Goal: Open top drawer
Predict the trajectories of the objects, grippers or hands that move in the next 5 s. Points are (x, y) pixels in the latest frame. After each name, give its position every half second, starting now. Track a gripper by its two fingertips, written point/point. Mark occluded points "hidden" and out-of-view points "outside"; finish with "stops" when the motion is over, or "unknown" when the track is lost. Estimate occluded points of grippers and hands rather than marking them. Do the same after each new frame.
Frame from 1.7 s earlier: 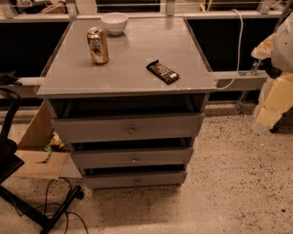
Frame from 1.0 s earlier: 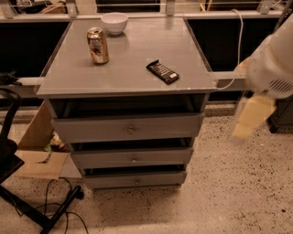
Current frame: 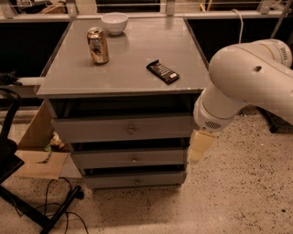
robot gripper with yellow fingers: (192, 162)/(194, 110) (183, 161)/(184, 110) (173, 156)/(174, 109) (166, 150)/(167, 107) (164, 144)/(165, 105) (167, 144)/(169, 107) (170, 140)/(172, 117) (173, 134)/(173, 124) (173, 132)/(174, 123) (174, 129)/(174, 122) (176, 130)/(176, 122)

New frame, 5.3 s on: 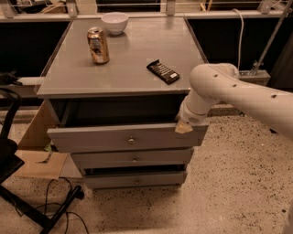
gray top drawer: (128, 122) (128, 124) (128, 126) (128, 127) (128, 128) (128, 129) (128, 130) (128, 131) (128, 132) stops
robot gripper with yellow fingers: (178, 132)/(177, 122) (179, 136)/(178, 125) (181, 138)/(179, 126) (182, 140)/(180, 128) (183, 142)/(181, 129) (184, 143)/(182, 130) (185, 146)/(183, 133) (186, 147)/(183, 133) (186, 149)/(184, 134) (187, 149)/(184, 135) (190, 158)/(186, 130)

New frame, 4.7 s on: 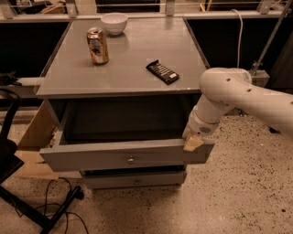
robot gripper with yellow fingers: (187, 150)/(184, 135) (191, 162)/(187, 127) (193, 170)/(188, 129) (192, 176)/(188, 136) (195, 196)/(190, 163) (195, 206)/(191, 189) (195, 206)/(188, 172) (194, 197)/(184, 142) (190, 180)/(181, 129) (189, 184)/(182, 136) (189, 189)/(183, 142)

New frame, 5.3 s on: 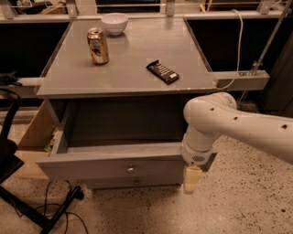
gray top drawer: (128, 138) (129, 144) (128, 148) (128, 151) (129, 154) (129, 154) (129, 156) stops
robot gripper with yellow fingers: (189, 192)/(184, 147) (190, 186)/(187, 162) (191, 185)/(189, 172) (194, 189)/(191, 177) (196, 194)/(193, 182) (197, 195)/(194, 184) (199, 197)/(197, 189) (200, 199)/(197, 189) (200, 201)/(197, 190) (200, 204)/(197, 186) (201, 214)/(198, 175)

